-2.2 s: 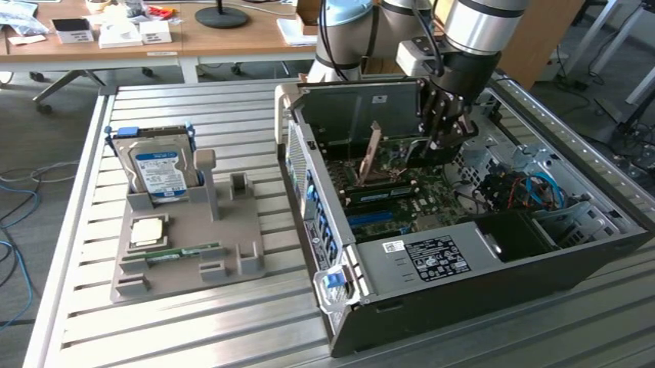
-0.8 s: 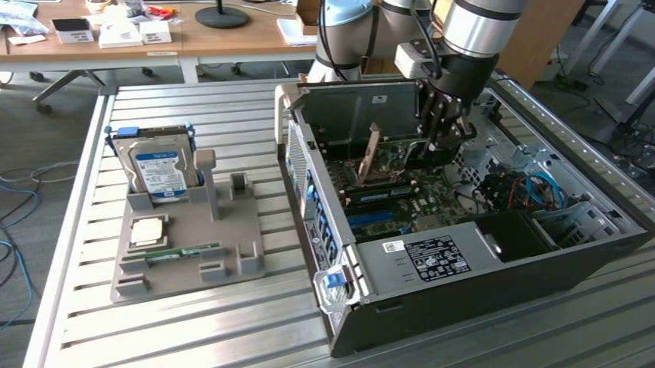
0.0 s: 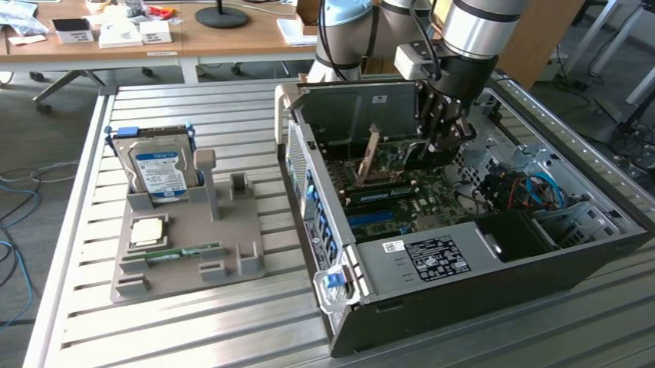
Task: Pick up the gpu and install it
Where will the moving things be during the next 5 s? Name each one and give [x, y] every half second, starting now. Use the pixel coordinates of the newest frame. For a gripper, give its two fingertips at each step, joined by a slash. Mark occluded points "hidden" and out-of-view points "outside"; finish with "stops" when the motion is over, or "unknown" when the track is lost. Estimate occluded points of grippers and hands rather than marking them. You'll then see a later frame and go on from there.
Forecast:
graphics card: [409, 151] [409, 152] [408, 152] [408, 153] [407, 154] [407, 156] [406, 158] [405, 159] [403, 162] [400, 166] [399, 168]
gripper: [421, 151]/[426, 158] [421, 152]/[425, 159] [421, 152]/[425, 159] [420, 153]/[425, 160] [420, 153]/[425, 161] [419, 155]/[424, 162] [418, 157]/[422, 165] [417, 159]/[421, 166] [415, 161]/[419, 168] [412, 164]/[417, 171] [410, 166]/[414, 173]

